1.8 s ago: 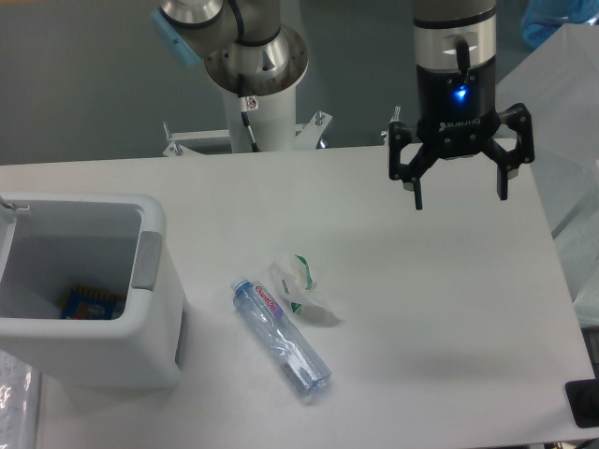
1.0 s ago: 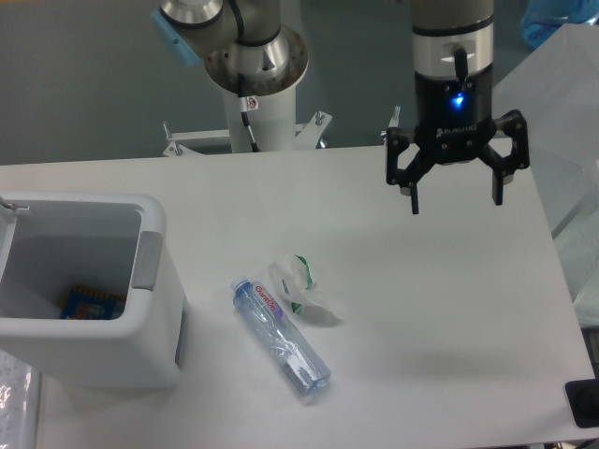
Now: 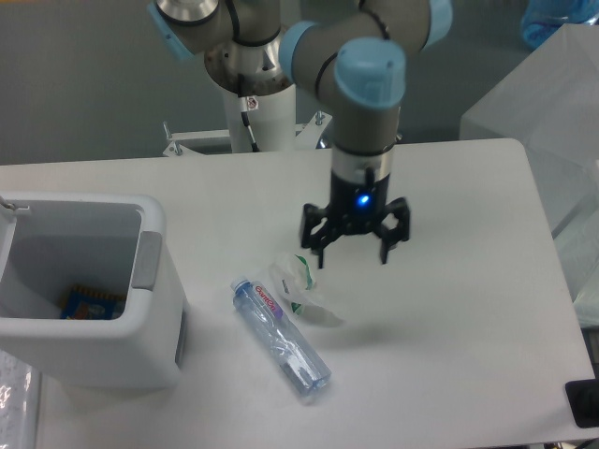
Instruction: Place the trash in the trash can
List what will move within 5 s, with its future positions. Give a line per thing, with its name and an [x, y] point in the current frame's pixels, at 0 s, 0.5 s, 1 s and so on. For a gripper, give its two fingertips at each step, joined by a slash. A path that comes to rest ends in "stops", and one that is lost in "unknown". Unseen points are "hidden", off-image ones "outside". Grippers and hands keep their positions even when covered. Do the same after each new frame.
white and green plastic wrapper: [300, 290] [300, 290] [302, 293] [304, 295] [308, 298] [332, 310] [357, 321] [254, 286] [158, 267] [84, 264] [81, 283]
gripper: [380, 261]/[323, 265] [332, 278]/[279, 280] [310, 275]/[260, 277] [299, 278]/[273, 279] [294, 280]/[294, 280] [329, 293]/[329, 293] [349, 291]/[349, 291] [263, 222]/[263, 222] [138, 217]/[138, 217] [79, 213]/[79, 213] [66, 226]/[15, 199]

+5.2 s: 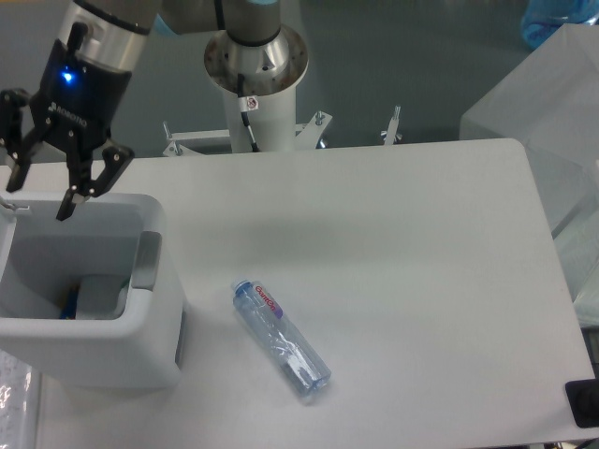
clear plastic bottle: [282, 339] [282, 339] [282, 339] [282, 339] [282, 339] [282, 339] [282, 339] [282, 338] [283, 336] [284, 333] [294, 335]
gripper: [77, 218]/[4, 178] [218, 224]/[137, 206] [369, 287]/[312, 299] [386, 325]/[341, 350] [352, 350]/[307, 375] [342, 361]/[298, 387] [332, 364]/[288, 390] [327, 368]/[291, 389] [326, 369]/[292, 388] [323, 369]/[293, 386] [324, 368]/[295, 384]

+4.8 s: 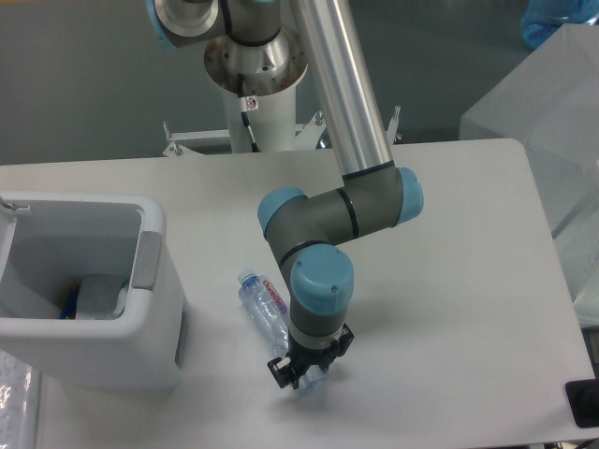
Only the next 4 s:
clear plastic bottle: [283, 332] [316, 340] [337, 318] [217, 286] [87, 263] [41, 262] [54, 261] [87, 278] [109, 290]
gripper: [322, 369]/[294, 385] [362, 373]/[325, 391] [421, 347]/[370, 367] [280, 294]/[214, 305] [82, 290]/[9, 289] [61, 298]/outside [77, 278]/[3, 275] [92, 269]/outside [296, 298]/[207, 308]

